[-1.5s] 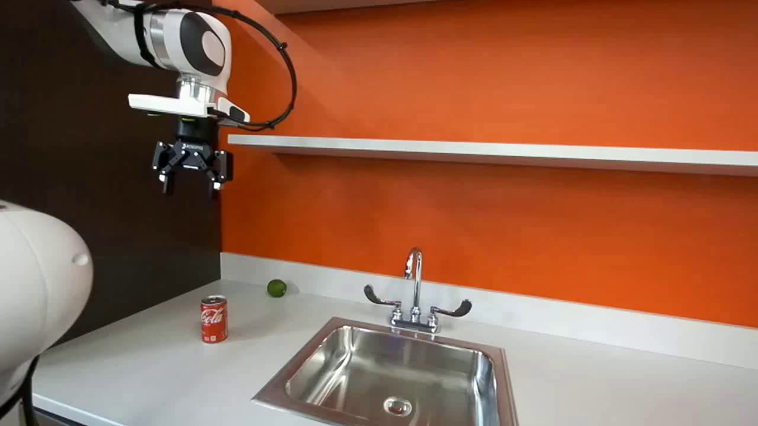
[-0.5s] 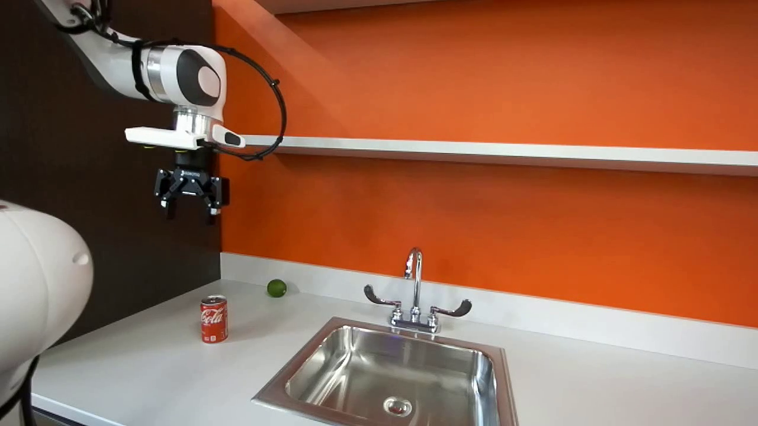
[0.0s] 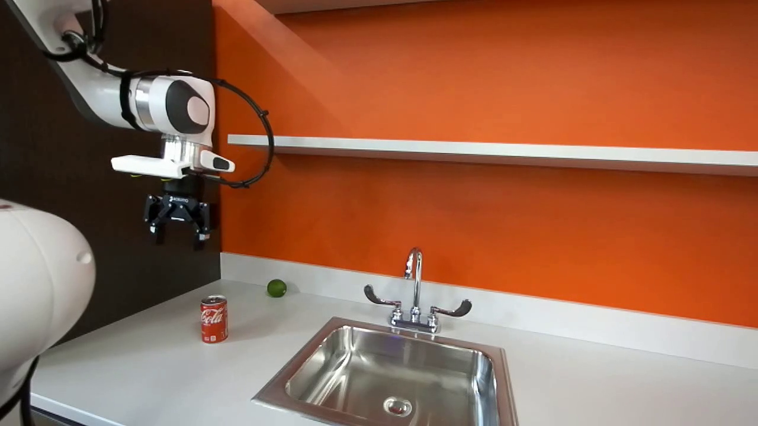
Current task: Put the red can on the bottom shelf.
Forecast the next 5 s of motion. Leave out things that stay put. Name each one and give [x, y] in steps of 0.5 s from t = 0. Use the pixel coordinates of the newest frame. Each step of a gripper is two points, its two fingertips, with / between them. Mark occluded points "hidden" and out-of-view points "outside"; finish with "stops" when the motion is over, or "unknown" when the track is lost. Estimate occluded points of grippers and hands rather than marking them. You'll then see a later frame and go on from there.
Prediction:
gripper: [200, 250]/[162, 245] [199, 275]/[161, 270] [199, 296]/[161, 290] [194, 314]/[157, 307] [197, 322]/[160, 315] [202, 325]/[167, 318] [210, 323]/[178, 316] [223, 318]/[197, 308] [239, 312]/[214, 302] [236, 311]/[211, 302] [230, 315]/[207, 307]

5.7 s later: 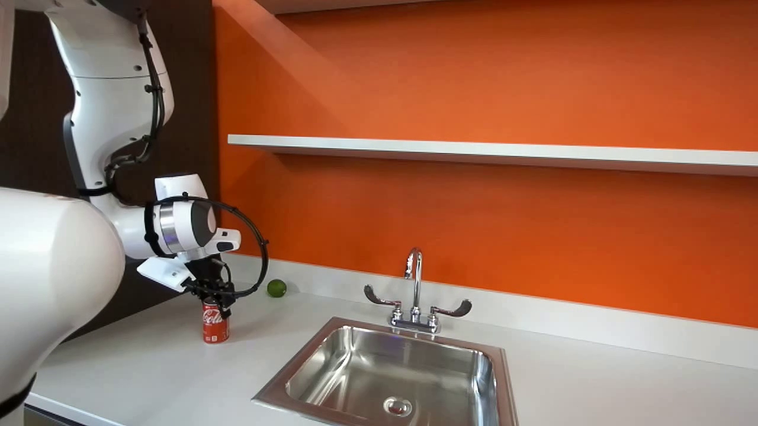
red Coca-Cola can: [214, 319] [214, 304] [210, 274] [207, 227] [203, 179] [214, 127] [235, 98] [255, 96] [269, 104] [275, 109] [280, 113]
gripper: [227, 316]/[210, 310] [226, 300]/[209, 294] [224, 270]/[207, 265] [219, 220]/[202, 216] [215, 172]/[197, 168] [224, 119]/[206, 116] [246, 86]/[227, 85] [266, 86]/[248, 85] [281, 98]/[264, 98] [287, 106]/[271, 106] [291, 109]/[275, 108]

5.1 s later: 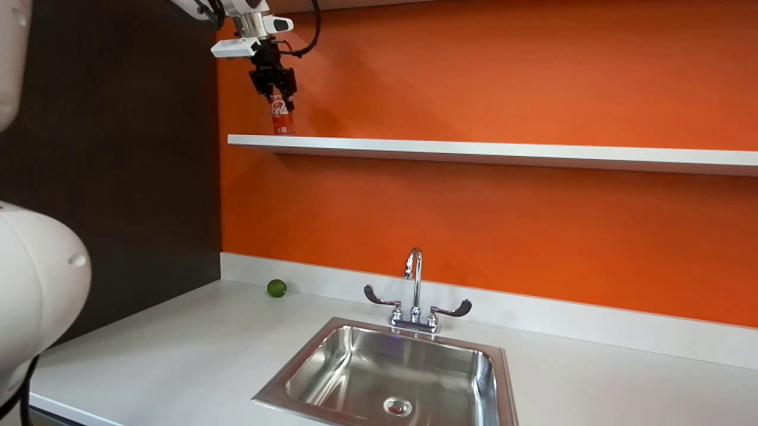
gripper: [292, 110]/[277, 109] [295, 113]/[280, 113] [300, 113]/[281, 112] [302, 111]/[280, 111] [297, 107]/[274, 106] [289, 98]/[265, 99] [264, 95]/[238, 95] [243, 115]/[216, 115] [241, 154]/[213, 154] [253, 192]/[217, 192] [264, 223]/[226, 221]

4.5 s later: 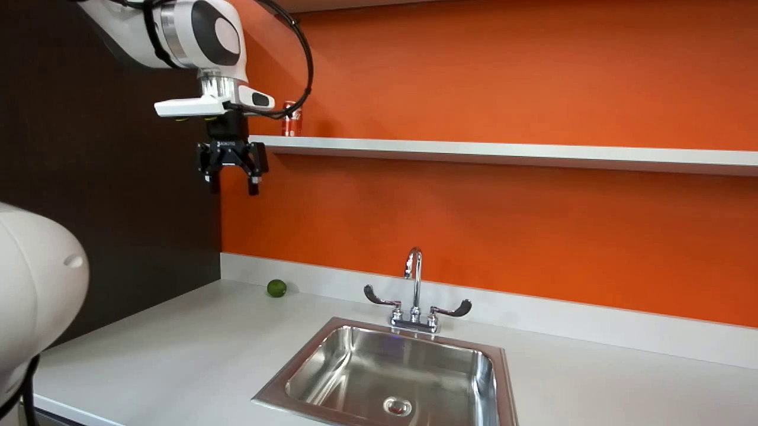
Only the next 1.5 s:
gripper: [254, 194]/[218, 194] [264, 225]/[226, 222] [259, 239]/[222, 236] [251, 259]/[213, 254]

